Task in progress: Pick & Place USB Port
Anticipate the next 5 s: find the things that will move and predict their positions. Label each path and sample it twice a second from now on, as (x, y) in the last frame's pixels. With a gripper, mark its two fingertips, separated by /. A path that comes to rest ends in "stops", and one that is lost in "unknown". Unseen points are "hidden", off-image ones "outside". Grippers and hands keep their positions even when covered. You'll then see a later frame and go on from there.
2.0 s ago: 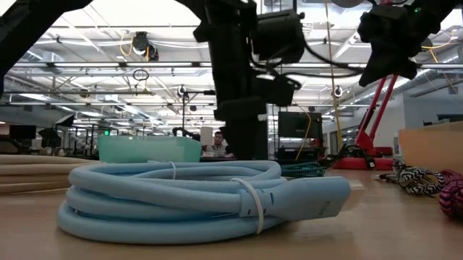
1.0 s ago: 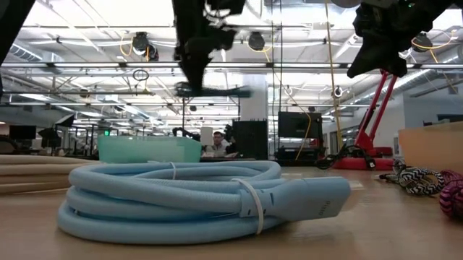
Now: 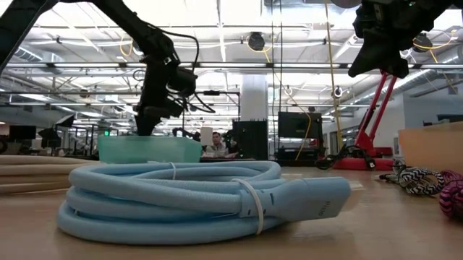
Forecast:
beige coiled cable: (40, 174) (40, 174) (40, 174) (40, 174) (40, 174) (40, 174) (40, 174) (40, 174) (40, 174) (46, 171) (53, 166)
robot's left gripper: (143, 144)/(143, 145) (155, 148)/(154, 148) (140, 164)/(140, 165) (139, 162)/(135, 166) (150, 138)/(148, 142) (173, 100)/(177, 97) (172, 75)/(175, 66) (142, 66)/(147, 55) (61, 130)/(68, 131) (36, 172)/(43, 177) (55, 174)/(57, 175)

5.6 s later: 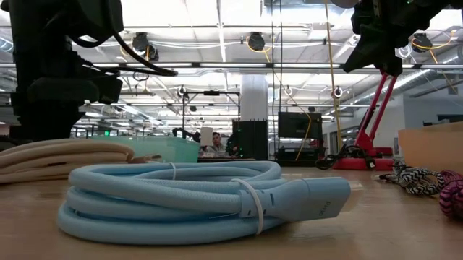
beige coiled cable: (62, 161) (121, 104) (180, 48) (215, 26) (236, 40) (251, 34) (260, 25) (264, 37) (261, 33) hidden (380, 14)
robot's left gripper: (57, 174)/(58, 174) (87, 151)/(88, 151) (173, 72)/(173, 72) (201, 45)/(201, 45) (227, 49)/(227, 49) (240, 43)/(241, 42) (249, 36)/(250, 35) (249, 36)/(249, 36) (198, 28)/(200, 27) (163, 5)/(165, 4) (147, 38)/(148, 37)
robot's right gripper: (347, 64)/(347, 64) (347, 64)/(347, 64) (335, 44)/(335, 44) outside/(301, 12) outside/(283, 19) (281, 4)/(284, 29) (272, 8)/(276, 33) (274, 20)/(274, 26) (275, 1)/(275, 7) outside outside

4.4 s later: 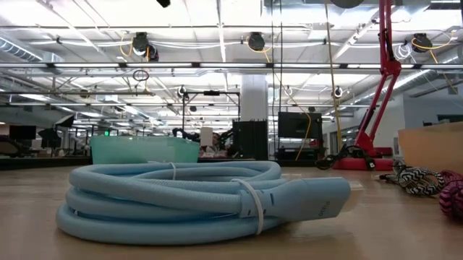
beige coiled cable: hidden (369, 4) (423, 57) (451, 56) (454, 60) (456, 94) (459, 116) hidden hidden hidden hidden
robot's left gripper: (168, 6)/(169, 5) (148, 32)/(149, 31) (149, 39)/(149, 38) (147, 39)/(148, 37) (150, 38)/(150, 36) stops
robot's right gripper: outside outside (450, 25)/(454, 30) outside outside outside outside outside outside outside outside

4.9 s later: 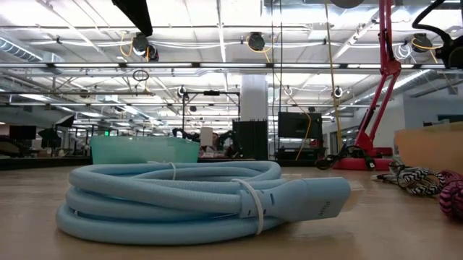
robot's left gripper: (152, 36)/(152, 34) (152, 36)/(152, 34) (157, 33)/(158, 31) (171, 28)/(174, 25) (197, 27)/(201, 21) (199, 37)/(204, 29) (184, 91)/(188, 86) (176, 108)/(180, 104) (179, 106)/(184, 101) (140, 91)/(141, 83) (108, 57)/(106, 44)
robot's right gripper: outside outside (449, 105)/outside (339, 28)/(353, 50) outside (290, 11)/(294, 38) (299, 44)/(305, 69) (362, 49)/(362, 79) (398, 34)/(387, 73) (393, 69)/(411, 88) (424, 98)/(442, 108)

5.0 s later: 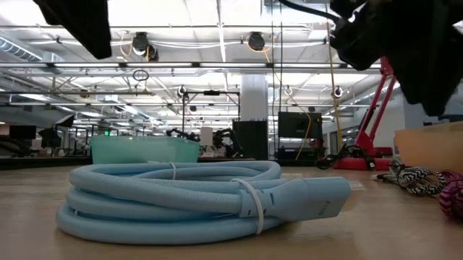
robot's left gripper: (108, 57)/(106, 44) (93, 51)/(88, 37) (91, 52)/(90, 37) (112, 59)/(122, 45) (128, 58)/(141, 45) (133, 53)/(146, 40) (137, 50)/(150, 35) (137, 50)/(150, 35) (137, 49)/(150, 35) (140, 49)/(153, 35) (144, 50)/(158, 36)
robot's right gripper: (424, 98)/(442, 108) (320, 54)/(326, 74) (458, 109)/(420, 117) (448, 126)/(397, 126) (455, 167)/(406, 161) (434, 171)/(403, 166) (420, 169)/(418, 169) (430, 171)/(414, 168) (444, 173)/(399, 166) (440, 174)/(412, 172) (459, 208)/(425, 201)

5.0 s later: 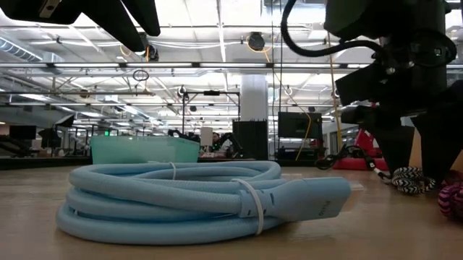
black-and-white braided cable: (408, 180) (353, 143) hidden hidden hidden hidden hidden hidden (171, 51) (166, 95) (167, 118)
robot's left gripper: (144, 50)/(158, 36) (145, 50)/(159, 36) (188, 32)/(201, 20) outside outside outside outside outside (191, 40)/(191, 39) (170, 101)/(170, 101) (165, 129)/(165, 129)
robot's right gripper: (459, 208)/(425, 201) (381, 152)/(380, 152) outside outside outside outside outside outside outside outside outside

